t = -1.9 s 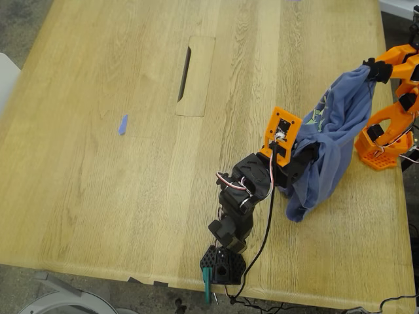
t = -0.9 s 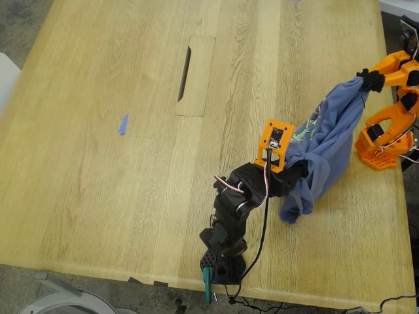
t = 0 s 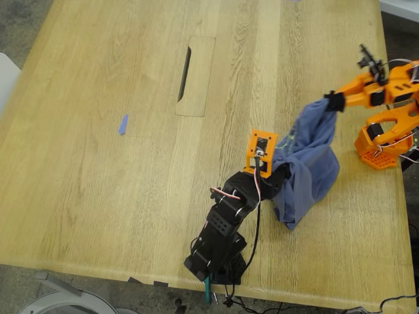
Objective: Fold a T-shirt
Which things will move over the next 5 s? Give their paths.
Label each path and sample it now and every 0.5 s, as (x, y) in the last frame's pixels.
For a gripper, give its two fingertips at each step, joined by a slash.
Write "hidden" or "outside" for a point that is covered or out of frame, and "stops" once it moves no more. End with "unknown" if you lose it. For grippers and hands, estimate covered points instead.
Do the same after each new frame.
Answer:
blue T-shirt: (306, 164) (298, 167) (294, 164) (291, 161) (287, 158) (282, 155) (277, 152) (272, 147) (266, 140) (261, 133) (258, 131)
left gripper: (287, 164)/(290, 169) (273, 164)/(277, 167) (264, 160)/(268, 164) (254, 155)/(259, 158) (244, 151)/(249, 153) (233, 147)/(238, 149) (223, 143)/(227, 145) (215, 137)/(220, 138) (208, 130)/(213, 132) (201, 124)/(206, 125) (199, 120)/(204, 122)
right gripper: (325, 99)/(326, 105) (303, 101)/(304, 107) (291, 96)/(291, 102) (285, 91)/(285, 97) (280, 89)/(279, 94) (272, 87)/(271, 92) (265, 85)/(263, 90) (258, 80)/(257, 85) (252, 74)/(251, 78) (245, 68)/(244, 72) (243, 66)/(242, 70)

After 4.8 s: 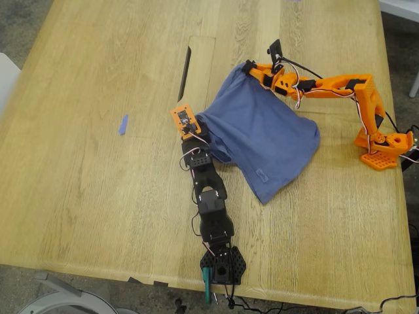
blue T-shirt: (259, 132) (257, 130) (256, 130) (256, 130) (257, 132) (260, 134) (263, 137) (263, 141) (263, 143) stops
left gripper: (200, 122)/(204, 123) (198, 118)/(203, 119) (198, 115)/(202, 117) (198, 115)/(202, 116) (198, 116)/(203, 117) (203, 118)/(207, 119) (209, 121)/(214, 121) (210, 126)/(215, 127) (213, 130)/(218, 131) (220, 130)/(225, 131) (223, 130)/(228, 130)
right gripper: (244, 66)/(242, 70) (242, 65)/(241, 69) (241, 64)/(240, 68) (242, 63)/(243, 67) (247, 63)/(248, 67) (256, 65)/(258, 69) (266, 68)/(268, 72) (284, 67)/(286, 71) (294, 70)/(296, 74) (279, 79)/(281, 83) (262, 88)/(264, 92)

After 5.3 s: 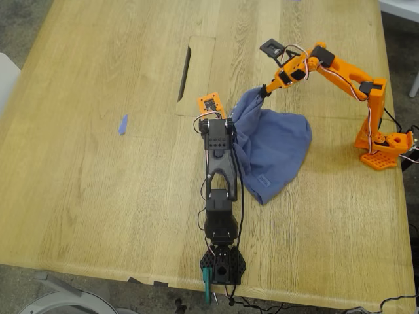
blue T-shirt: (265, 145) (264, 146) (264, 147) (263, 147) (264, 147) (265, 147) (266, 147) (268, 148) (270, 150) (273, 153) (278, 155)
left gripper: (225, 130)/(230, 130) (226, 132)/(231, 133) (228, 134)/(232, 134) (230, 134)/(235, 135) (234, 136)/(239, 136) (241, 137)/(246, 138) (249, 139)/(253, 141) (258, 145)/(262, 147) (267, 153)/(271, 155) (276, 164)/(280, 167) (283, 176)/(287, 178)
right gripper: (259, 93)/(261, 97) (256, 97)/(258, 100) (252, 100)/(254, 104) (249, 102)/(251, 106) (253, 101)/(255, 105) (263, 100)/(265, 103) (272, 99)/(275, 101) (285, 107)/(288, 110) (295, 115)/(299, 118) (305, 120)/(308, 124) (317, 126)/(320, 130)

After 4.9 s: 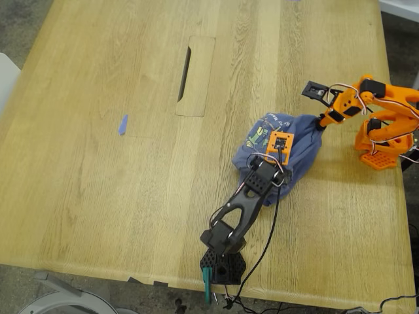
blue T-shirt: (277, 154) (281, 156) (283, 160) (283, 163) (282, 167) (282, 168) stops
left gripper: (282, 173)/(286, 176) (288, 185)/(291, 188) (288, 198)/(292, 201) (285, 203)/(291, 208) (283, 208)/(289, 215) (287, 195)/(294, 201) (289, 179)/(296, 184) (276, 169)/(282, 175) (263, 159)/(268, 165) (256, 156)/(260, 162) (238, 155)/(243, 161)
right gripper: (316, 125)/(319, 129) (322, 132)/(325, 136) (325, 136)/(327, 141) (326, 136)/(327, 147) (328, 136)/(327, 152) (316, 130)/(317, 144) (303, 126)/(305, 136) (297, 135)/(299, 144) (291, 143)/(294, 151) (300, 143)/(304, 151) (311, 138)/(314, 145)

